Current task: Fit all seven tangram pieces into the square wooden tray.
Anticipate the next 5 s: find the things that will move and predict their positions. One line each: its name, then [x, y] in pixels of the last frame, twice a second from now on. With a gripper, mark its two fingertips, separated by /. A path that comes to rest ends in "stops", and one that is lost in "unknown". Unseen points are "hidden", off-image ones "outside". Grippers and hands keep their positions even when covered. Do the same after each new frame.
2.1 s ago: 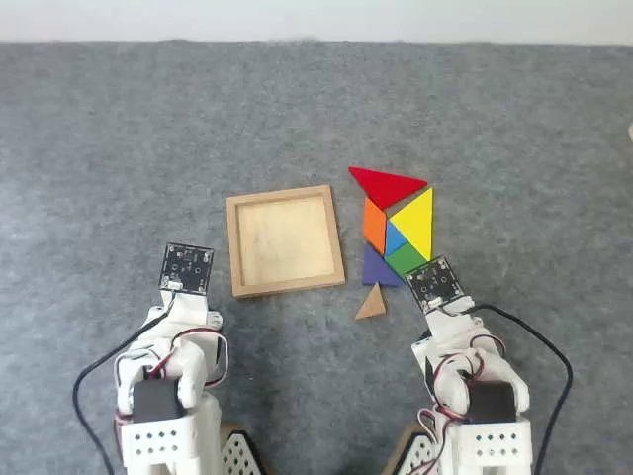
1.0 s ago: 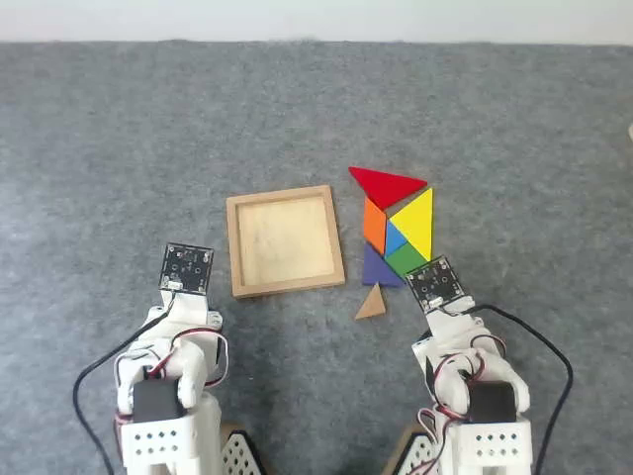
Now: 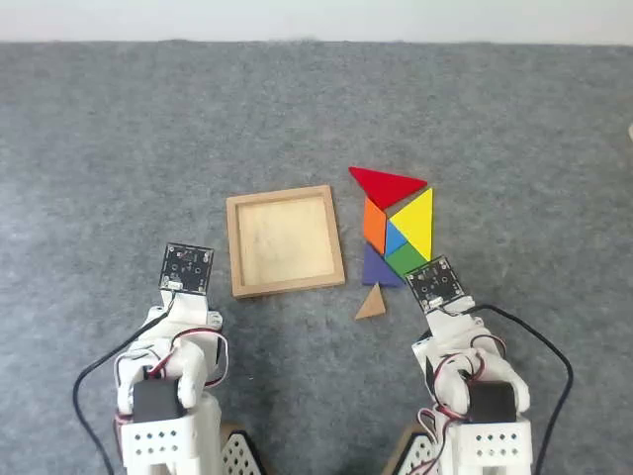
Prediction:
right gripper: [443, 348]/[451, 344] [443, 348]/[451, 344] [443, 348]/[451, 344] [443, 348]/[451, 344] [443, 348]/[451, 344] [442, 346]/[450, 341] [430, 299]/[443, 296] [415, 257]/[436, 257] [412, 238]/[434, 239] [411, 225]/[432, 225] [412, 213]/[433, 214]

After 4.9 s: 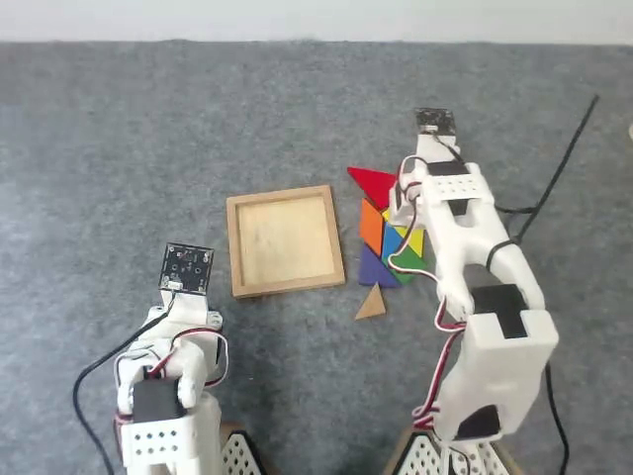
large yellow triangle: [408, 219] [408, 218] [408, 218] [417, 228] [436, 248] [442, 252] [442, 252] [442, 252] [442, 252] [453, 244] [456, 241]
right gripper: [410, 214]/[431, 215] [417, 211]/[438, 211] [397, 201]/[421, 204] [400, 210]/[422, 212] [422, 228]/[446, 226] [431, 248]/[455, 244] [437, 272]/[460, 263] [465, 263]/[489, 257] [440, 279]/[461, 266] [446, 272]/[468, 259] [446, 258]/[470, 250]

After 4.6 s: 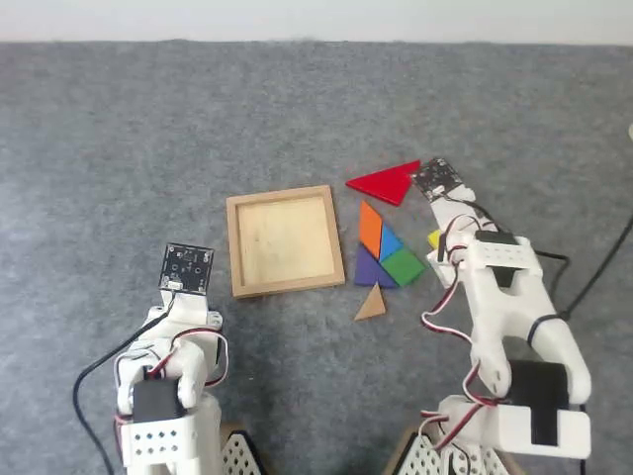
large yellow triangle: [456, 241] [456, 241] [456, 241] [456, 241] [457, 241] [458, 241] [463, 241] [466, 239] [462, 233] [462, 232] [461, 227]
right gripper: [450, 269]/[472, 256] [446, 255]/[469, 248] [441, 241]/[467, 240] [439, 235]/[467, 234] [434, 239]/[466, 236] [428, 243]/[464, 238] [429, 242]/[468, 238] [439, 238]/[479, 235] [448, 233]/[478, 232] [437, 218]/[475, 224] [431, 215]/[471, 224]

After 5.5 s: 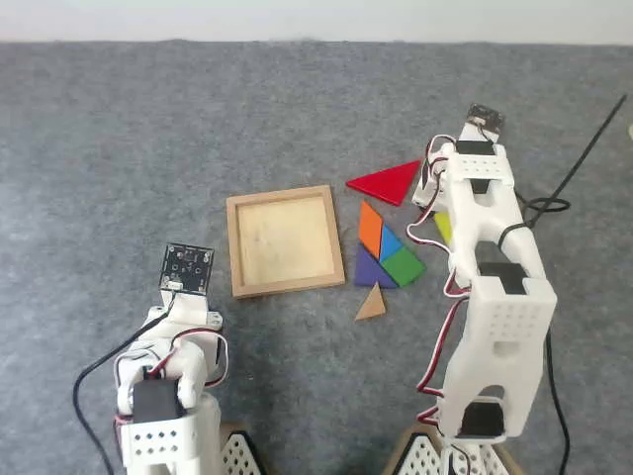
large yellow triangle: [461, 224] [461, 222] [462, 221] [458, 216] [402, 219] [311, 227] [290, 231] stops
left gripper: [184, 348]/[192, 349] [184, 348]/[192, 349] [184, 348]/[192, 349] [184, 348]/[192, 349] [184, 348]/[192, 349] [184, 348]/[192, 349] [184, 348]/[192, 349] [186, 347]/[194, 349] [197, 332]/[205, 335] [229, 286]/[237, 290] [261, 240]/[268, 245]
right gripper: [430, 210]/[471, 222] [432, 212]/[471, 224] [434, 214]/[471, 226] [433, 214]/[467, 217] [385, 224]/[411, 215] [305, 242]/[321, 216] [283, 246]/[297, 214] [313, 248]/[334, 220] [367, 253]/[396, 239] [359, 263]/[389, 253] [351, 272]/[382, 266]

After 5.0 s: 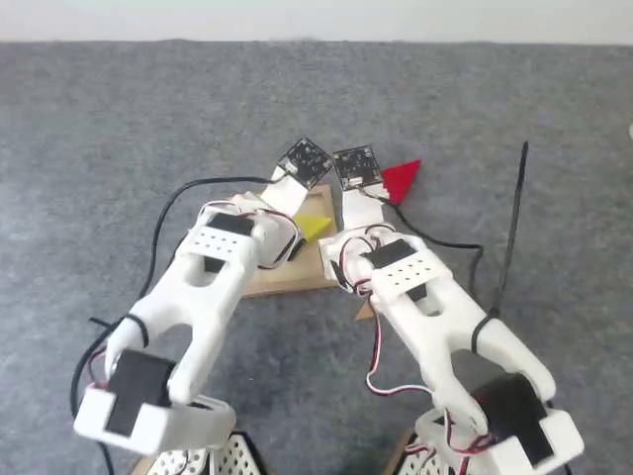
large yellow triangle: [290, 232] [290, 232] [290, 232] [290, 232] [282, 211] stops
left gripper: [261, 240]/[268, 245] [259, 233]/[267, 236] [258, 243]/[266, 247] [271, 253]/[279, 255] [266, 225]/[274, 227] [248, 222]/[256, 223] [230, 239]/[238, 240] [212, 256]/[219, 257] [197, 270]/[205, 270] stops
right gripper: [351, 272]/[382, 266] [352, 272]/[382, 266] [352, 272]/[382, 266] [352, 272]/[382, 266] [352, 272]/[382, 266] [352, 272]/[382, 266] [366, 240]/[396, 241] [380, 207]/[409, 216] [389, 179]/[418, 195] [378, 168]/[403, 189] [375, 165]/[400, 189]

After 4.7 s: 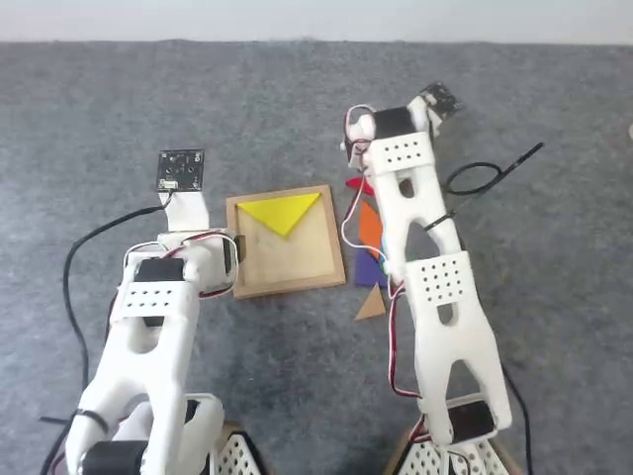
large red triangle: [388, 183] [388, 183] [386, 181] [385, 178] [385, 178] [385, 178] [385, 178] [385, 179] [393, 205] [397, 218] [398, 218]
right gripper: [374, 163]/[398, 187] [376, 166]/[402, 190] [381, 166]/[404, 187] [386, 166]/[407, 184] [390, 166]/[410, 177] [394, 165]/[414, 171] [399, 164]/[418, 164] [392, 167]/[410, 164] [390, 193]/[407, 186] [424, 203]/[441, 197] [416, 228]/[432, 232]

